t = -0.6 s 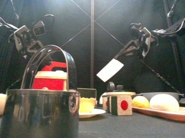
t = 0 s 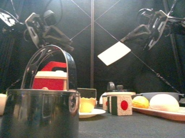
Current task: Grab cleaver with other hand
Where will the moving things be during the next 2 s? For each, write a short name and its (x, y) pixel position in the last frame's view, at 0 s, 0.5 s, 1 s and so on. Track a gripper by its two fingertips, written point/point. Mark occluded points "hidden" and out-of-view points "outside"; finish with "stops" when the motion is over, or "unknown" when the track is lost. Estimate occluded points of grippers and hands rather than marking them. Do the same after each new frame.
toy cleaver with white blade: (115, 52) (121, 55) (124, 57) (124, 56) (124, 50)
robot's left gripper: (82, 53)/(79, 41) (103, 63)/(104, 53) (103, 60)/(105, 48) (110, 64)/(112, 53) (114, 51)/(115, 48)
robot's right gripper: (132, 34)/(130, 38) (135, 33)/(133, 38) (137, 36)/(135, 41) (137, 36)/(135, 40) (140, 26)/(137, 31)

